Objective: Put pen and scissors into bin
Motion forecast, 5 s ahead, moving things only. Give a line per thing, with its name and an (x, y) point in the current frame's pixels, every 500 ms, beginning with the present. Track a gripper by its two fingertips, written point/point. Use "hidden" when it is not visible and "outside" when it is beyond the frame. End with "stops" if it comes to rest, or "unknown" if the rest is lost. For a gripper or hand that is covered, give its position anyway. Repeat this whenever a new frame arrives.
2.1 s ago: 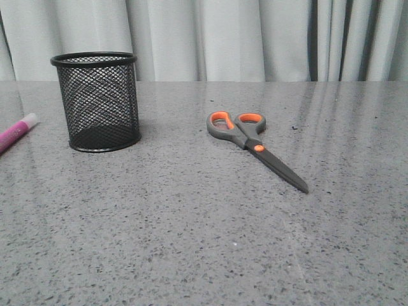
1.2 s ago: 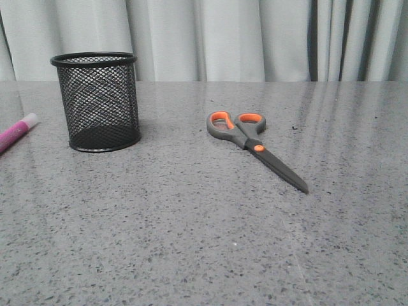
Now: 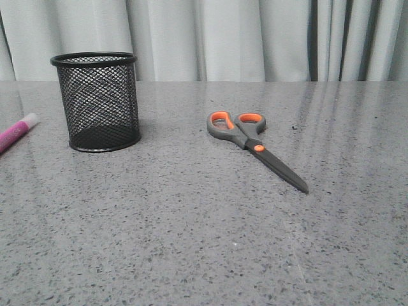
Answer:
robot's left gripper: outside outside outside outside outside outside outside/(24, 108) (42, 146)/(70, 145) (48, 154)/(67, 154) (38, 125)/(45, 126) outside

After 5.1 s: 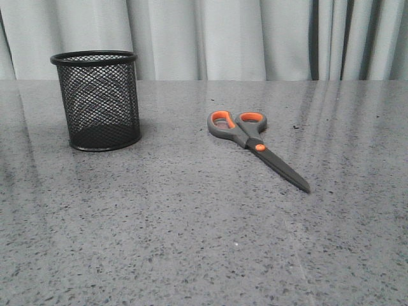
pink pen: hidden (106, 20) (106, 48) (100, 83) (99, 89) stops
robot's left gripper: outside (162, 32)/(168, 32) (162, 46)/(170, 46) (139, 7)/(165, 9) outside outside outside outside stops
robot's right gripper: outside outside outside outside outside outside/(375, 20) (262, 81)/(294, 78) (243, 117)/(274, 111) (239, 142)/(267, 131) (229, 145)/(259, 137) (235, 147)/(253, 142)

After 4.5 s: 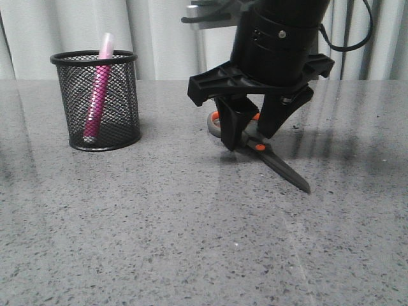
pink pen: (99, 89) (99, 89) (99, 89) (99, 89) (99, 89) (99, 89) (100, 89) (100, 90) (96, 88) (89, 86) (98, 88)
grey and orange scissors: (254, 143) (252, 144) (256, 140) (205, 96) (154, 52) (103, 9) (104, 19) (105, 30) (97, 44) (73, 62) (78, 64)
robot's right gripper: (229, 145)/(259, 137) (235, 147)/(253, 142) (240, 136)/(254, 133) (203, 7)/(219, 10) outside outside (113, 7)/(128, 11) (102, 17)/(118, 19) outside/(124, 3) outside outside

